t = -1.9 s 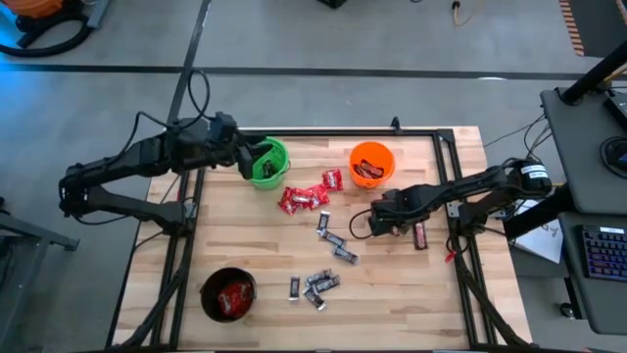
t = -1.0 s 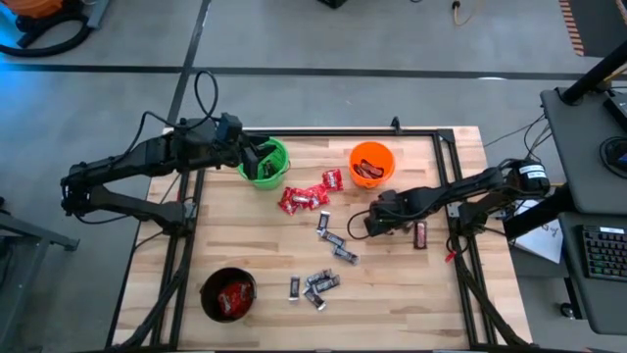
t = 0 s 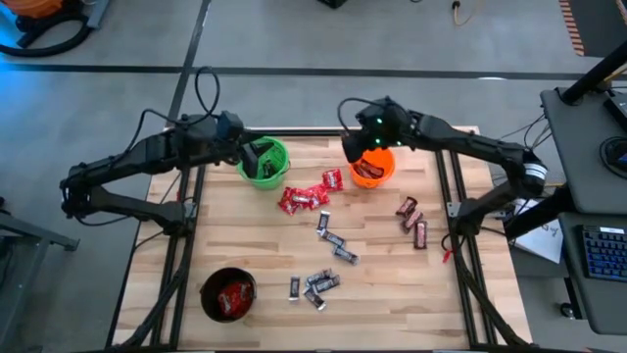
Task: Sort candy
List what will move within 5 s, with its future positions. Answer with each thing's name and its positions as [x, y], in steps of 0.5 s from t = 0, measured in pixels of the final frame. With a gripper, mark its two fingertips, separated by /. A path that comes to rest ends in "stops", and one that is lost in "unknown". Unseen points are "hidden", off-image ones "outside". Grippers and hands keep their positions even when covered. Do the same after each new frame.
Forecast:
robot's left gripper: [267, 134]/[273, 142] [254, 110]/[261, 117] [248, 103]/[256, 109] [259, 116]/[265, 122] [278, 148]/[282, 154] [306, 192]/[308, 201] [324, 210]/[324, 221] [331, 222]/[329, 232] [333, 230]/[330, 244] [332, 234]/[329, 246] [330, 238]/[329, 244]
robot's right gripper: [344, 142]/[346, 141] [368, 159]/[371, 157] [365, 162]/[373, 157] [363, 165]/[371, 160] [363, 194]/[369, 187] [370, 220]/[375, 212] [379, 209]/[386, 201] stops

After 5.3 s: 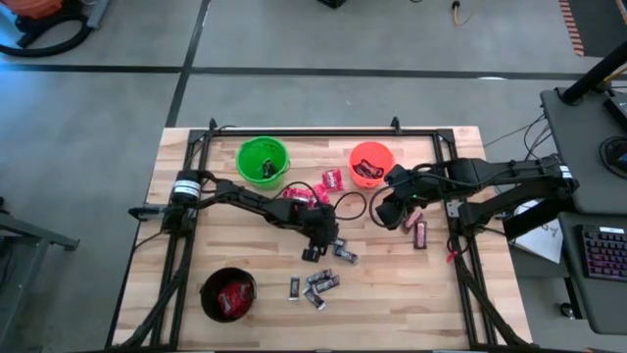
silver and black candy bar: [335, 240] hidden hidden hidden hidden hidden [266, 169] stops
robot's left gripper: [331, 238]/[330, 241] [330, 219]/[329, 221] [301, 175]/[302, 178] [265, 156]/[267, 157] [260, 157]/[262, 158] [256, 154]/[263, 157] [263, 153]/[272, 158] [277, 129]/[285, 136] [259, 113]/[268, 120] stops
robot's right gripper: [377, 210]/[383, 202] [376, 206]/[383, 198] [374, 199]/[381, 192] [373, 195]/[381, 187] [373, 186]/[381, 180] [372, 185]/[381, 179] [376, 196]/[386, 193] [395, 211]/[406, 208] [401, 219]/[411, 217] [400, 209]/[411, 208] [395, 210]/[405, 208]

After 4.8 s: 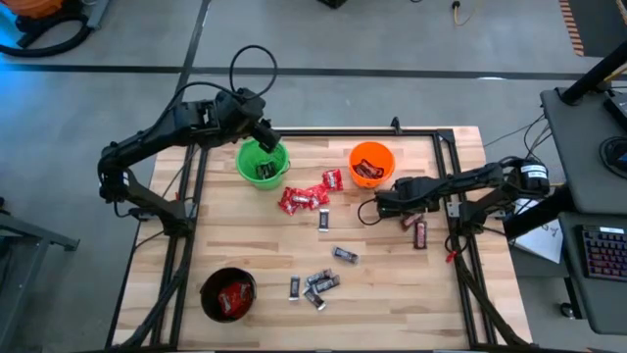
brown candy bar: hidden hidden hidden [369, 154] hidden hidden hidden hidden hidden [370, 169] [370, 169]
robot's left gripper: [260, 113]/[269, 120] [260, 113]/[269, 121] [260, 113]/[269, 121] [264, 116]/[273, 124] [277, 140]/[284, 148] [281, 156]/[288, 164] [282, 158]/[289, 165] [298, 184]/[305, 192] [314, 205]/[321, 211] [316, 219]/[324, 224] [319, 220]/[332, 228]
robot's right gripper: [397, 209]/[408, 208] [397, 212]/[399, 211] [393, 212]/[393, 212] [366, 175]/[366, 175] [370, 160]/[370, 160] [367, 164]/[368, 164] [365, 164]/[373, 160] [369, 161]/[378, 158] [376, 172]/[386, 167] stops

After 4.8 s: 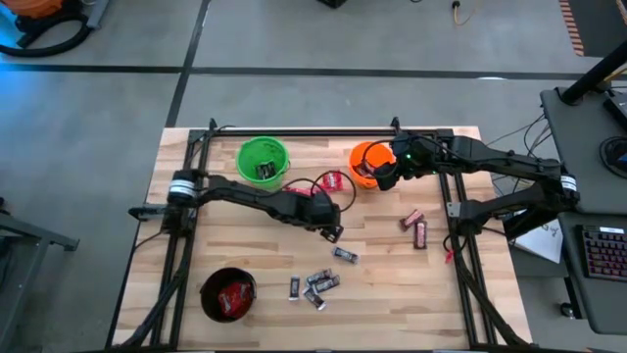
silver and black candy bar: hidden hidden hidden hidden [316, 196] [285, 163] [272, 153] [270, 158] [269, 160] [267, 170] [266, 172]
robot's left gripper: [319, 219]/[330, 226] [320, 219]/[332, 226] [318, 218]/[326, 222] [319, 220]/[323, 222] [307, 195]/[311, 198] [269, 151]/[271, 153] [259, 149]/[259, 152] [262, 157]/[262, 159] [260, 157]/[261, 160] [259, 153]/[260, 160] [275, 145]/[277, 151]
robot's right gripper: [377, 173]/[387, 168] [377, 174]/[386, 169] [377, 175]/[386, 170] [381, 178]/[390, 172] [380, 177]/[389, 172] [368, 159]/[377, 155] [368, 145]/[377, 141] [369, 145]/[377, 141] [367, 148]/[375, 144] [363, 159]/[370, 157] [365, 192]/[371, 187]

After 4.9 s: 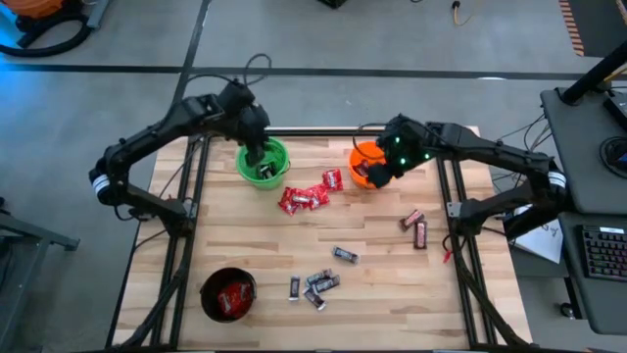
silver and black candy bar: [345, 255] [345, 255] [345, 255] [344, 255] [343, 254] [342, 253] [331, 244] [322, 238] [320, 237] [316, 232] [297, 204]
robot's left gripper: [269, 142]/[271, 149] [272, 163]/[274, 170] [282, 198]/[283, 206] [286, 204]/[287, 212] [286, 202]/[288, 210] [293, 206]/[295, 214] [302, 226]/[301, 235] [315, 230]/[313, 243] [318, 234]/[318, 238] [316, 236]/[316, 236] [312, 223]/[312, 223]
robot's right gripper: [366, 182]/[373, 178] [369, 227]/[373, 217] [357, 254]/[359, 242] [346, 268]/[349, 256] [344, 264]/[348, 252] [344, 259]/[344, 258] [331, 247]/[331, 245] [322, 243]/[322, 241] [322, 242]/[322, 241] [321, 242]/[321, 240] [317, 233]/[319, 226]

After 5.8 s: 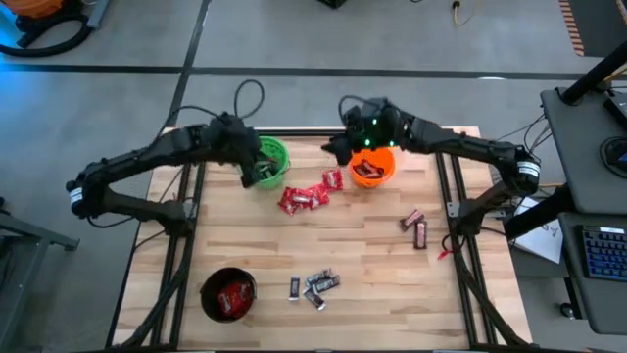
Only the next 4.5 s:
robot's left gripper: [265, 157]/[265, 157] [259, 154]/[259, 154] [263, 159]/[263, 159] [262, 157]/[263, 161] [276, 139]/[279, 147] [265, 137]/[270, 143] [272, 158]/[277, 166] [277, 162]/[282, 170] [282, 183]/[284, 193] [299, 202]/[300, 213]
robot's right gripper: [321, 147]/[328, 141] [335, 120]/[344, 113] [341, 115]/[350, 108] [342, 133]/[350, 127] [324, 159]/[328, 147] [306, 195]/[308, 183] [303, 207]/[305, 195] [302, 206]/[303, 202] [307, 199]/[308, 199] [314, 210]/[314, 210]

